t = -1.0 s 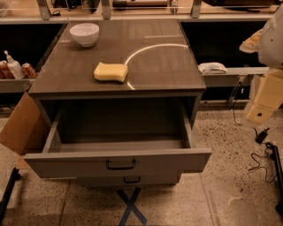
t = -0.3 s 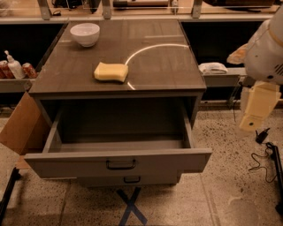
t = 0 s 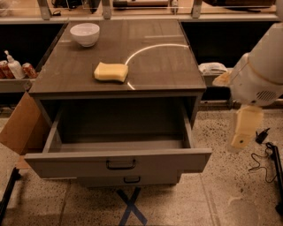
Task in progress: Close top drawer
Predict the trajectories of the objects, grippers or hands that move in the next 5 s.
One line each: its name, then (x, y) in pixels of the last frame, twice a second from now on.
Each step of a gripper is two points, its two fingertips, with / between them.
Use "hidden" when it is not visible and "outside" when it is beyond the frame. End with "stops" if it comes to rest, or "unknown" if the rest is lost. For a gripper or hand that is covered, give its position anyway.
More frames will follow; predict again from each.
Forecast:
gray top drawer: (120, 140) (120, 140) (120, 140) (120, 140) (120, 140) (120, 140) (120, 140) (120, 138) (120, 136) (121, 128) (121, 128)
robot gripper: (213, 84)/(233, 151) (202, 106)/(225, 168) (199, 110)/(222, 172) (192, 132)/(206, 172) (189, 154)/(192, 164) (186, 161)/(188, 166) (182, 166)/(184, 171) (178, 165)/(179, 170) (173, 165)/(175, 170) (168, 157)/(170, 162) (168, 156)/(169, 162)

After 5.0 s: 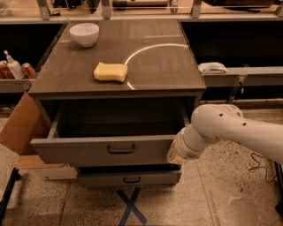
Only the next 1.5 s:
gray top drawer: (121, 128) (121, 120) (122, 111) (122, 108)
robot gripper: (168, 156)/(169, 162) (166, 144)/(168, 149) (164, 132)/(165, 136) (163, 128)/(164, 132)

